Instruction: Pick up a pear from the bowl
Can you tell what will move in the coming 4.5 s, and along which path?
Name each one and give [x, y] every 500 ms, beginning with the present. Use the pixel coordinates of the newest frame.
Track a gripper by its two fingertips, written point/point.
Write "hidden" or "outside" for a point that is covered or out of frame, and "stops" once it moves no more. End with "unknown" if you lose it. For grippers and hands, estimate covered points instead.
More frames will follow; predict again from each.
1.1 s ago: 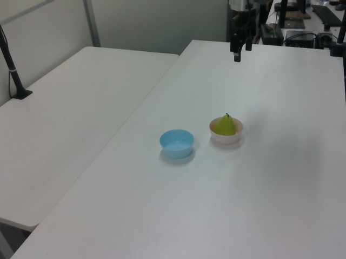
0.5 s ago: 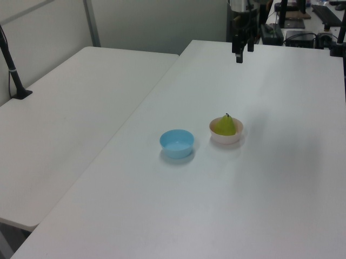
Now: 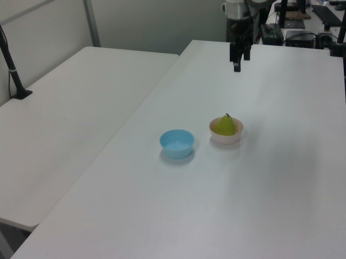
green pear: [225, 127] [225, 127] [225, 127] [225, 127] [224, 116] [235, 85] [241, 83] [237, 102] stops
gripper: [246, 63]/[237, 73] [238, 94]/[232, 106] [229, 113]/[223, 126] [226, 125]/[222, 138] [224, 114]/[220, 124] [236, 83]/[232, 91] [242, 85]/[238, 92] [238, 101]/[234, 109] [239, 87]/[234, 98] [249, 62]/[242, 72]

